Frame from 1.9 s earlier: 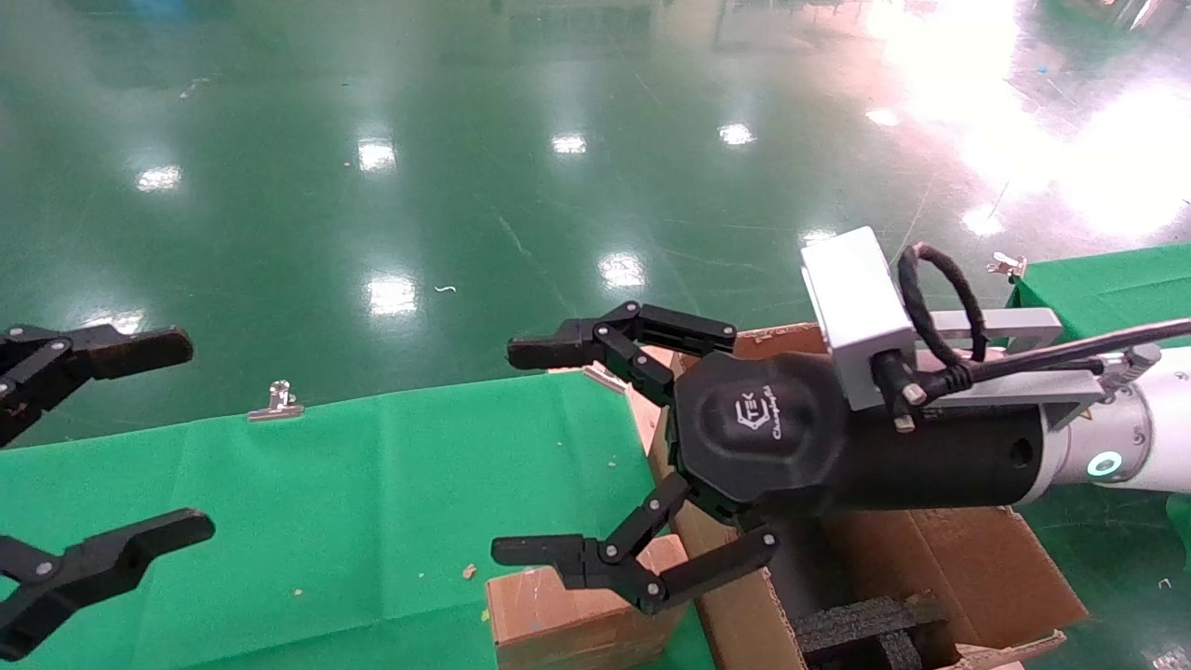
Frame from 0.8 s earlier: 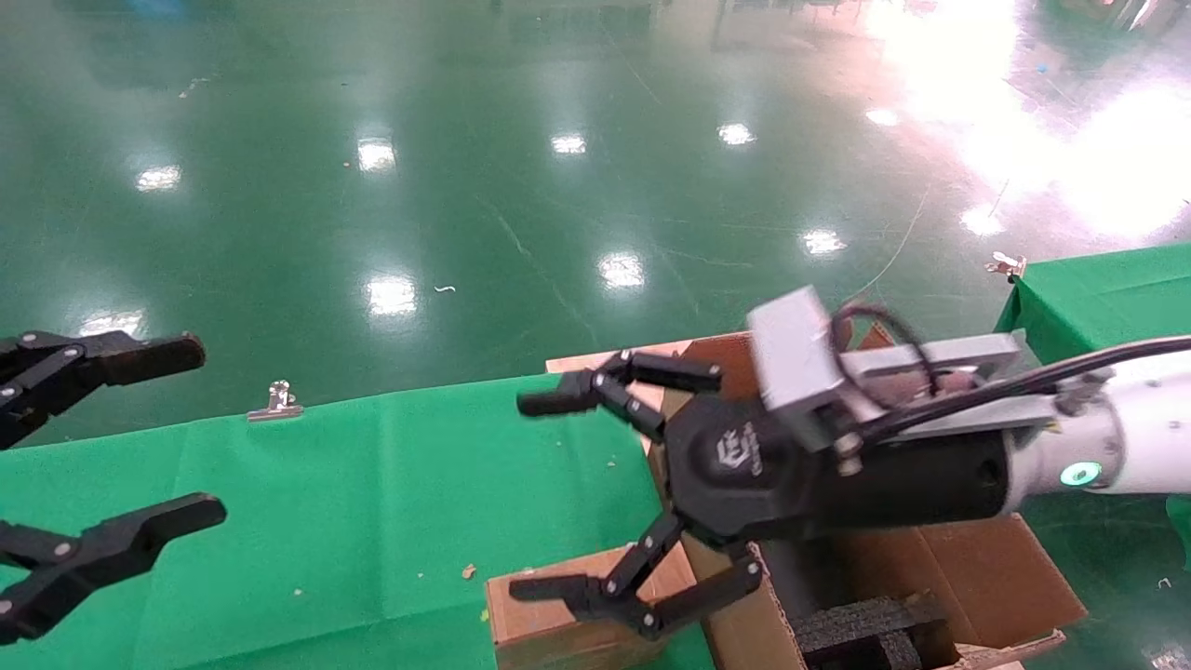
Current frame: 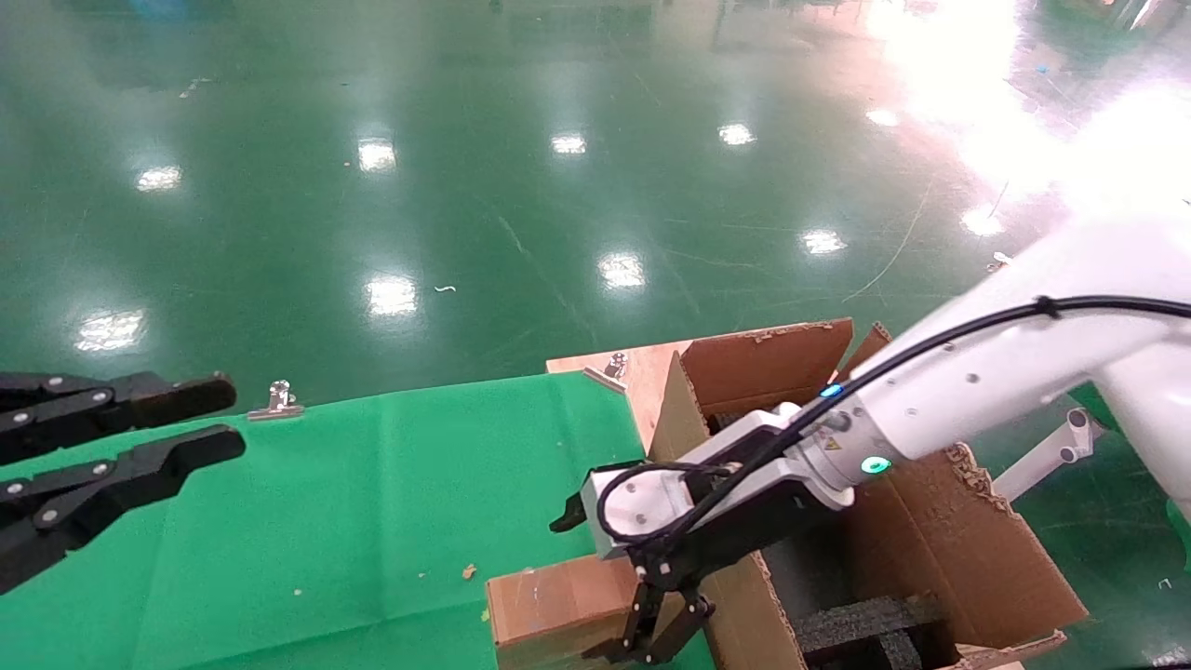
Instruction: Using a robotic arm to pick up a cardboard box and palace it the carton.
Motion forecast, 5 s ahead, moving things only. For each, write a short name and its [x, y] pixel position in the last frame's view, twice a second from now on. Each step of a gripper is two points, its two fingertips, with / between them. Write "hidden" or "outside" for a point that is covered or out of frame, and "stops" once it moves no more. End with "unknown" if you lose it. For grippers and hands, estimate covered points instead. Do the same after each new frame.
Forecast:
small brown cardboard box: [588, 610] [588, 610] [588, 610] [588, 612] [588, 579] [588, 393] [756, 312] [900, 351] [937, 403] [932, 424] [931, 447]
left gripper: [235, 393]/[244, 441] [236, 406]/[242, 426] [230, 383]/[242, 454] [210, 358]/[231, 496] [193, 348]/[215, 522] stops
right gripper: [551, 527]/[583, 653] [558, 536]/[605, 649] [555, 542]/[595, 647] [555, 559]/[585, 634] [563, 529]/[582, 585] [584, 324]/[590, 381] [762, 236]/[757, 287] [916, 274]/[900, 310] [958, 328]/[937, 354] [954, 352]/[931, 373] [952, 378]/[929, 396]

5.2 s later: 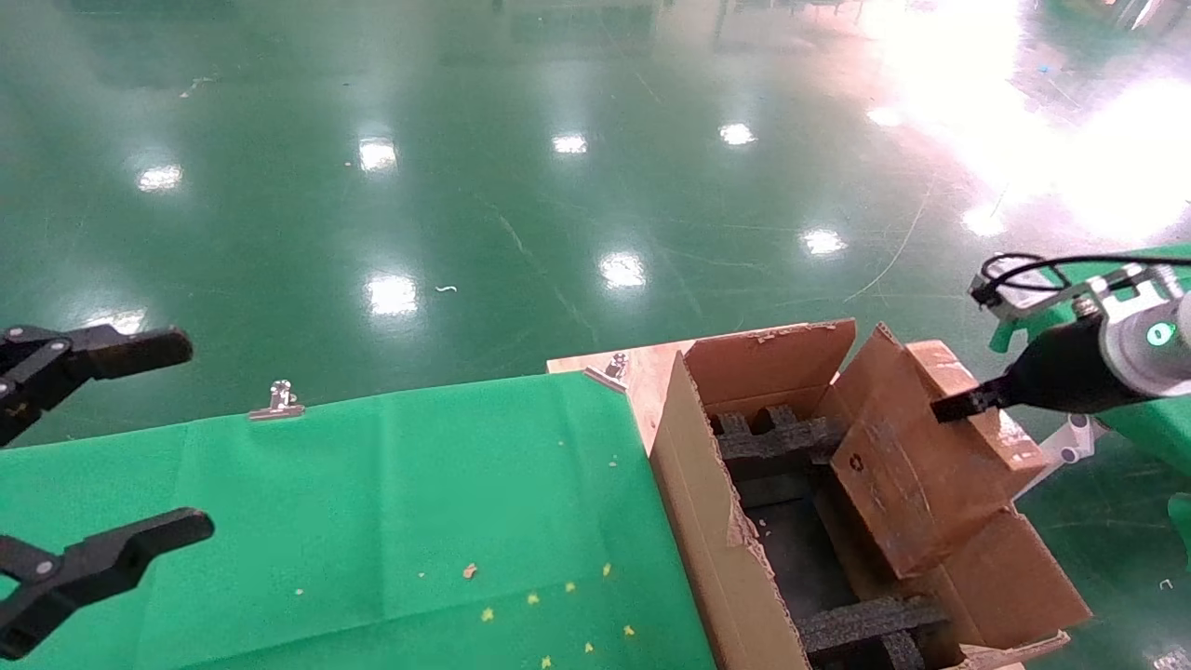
small brown cardboard box: [936, 458] [915, 474] [890, 491] [882, 508] [882, 519] [866, 526] [853, 533] stops
right gripper: [955, 393]/[932, 409] [919, 413]/[898, 428] [882, 437]/[862, 452] [869, 465]/[849, 480] [867, 490]/[849, 504] [879, 481]/[854, 496] [870, 450]/[836, 469] [780, 325]/[724, 369] [713, 289]/[652, 351] [661, 311]/[606, 387] [609, 334]/[560, 423]

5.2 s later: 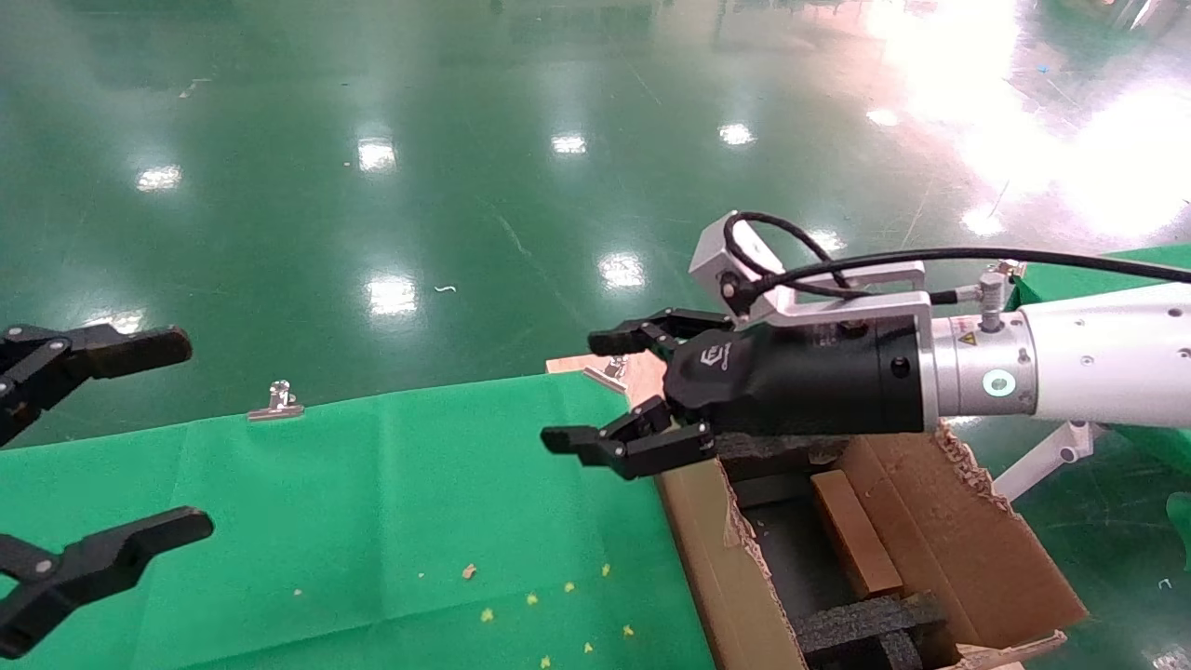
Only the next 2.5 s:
right gripper: [588, 342]/[542, 437] [548, 346]/[518, 499] [508, 350]/[495, 560] stops

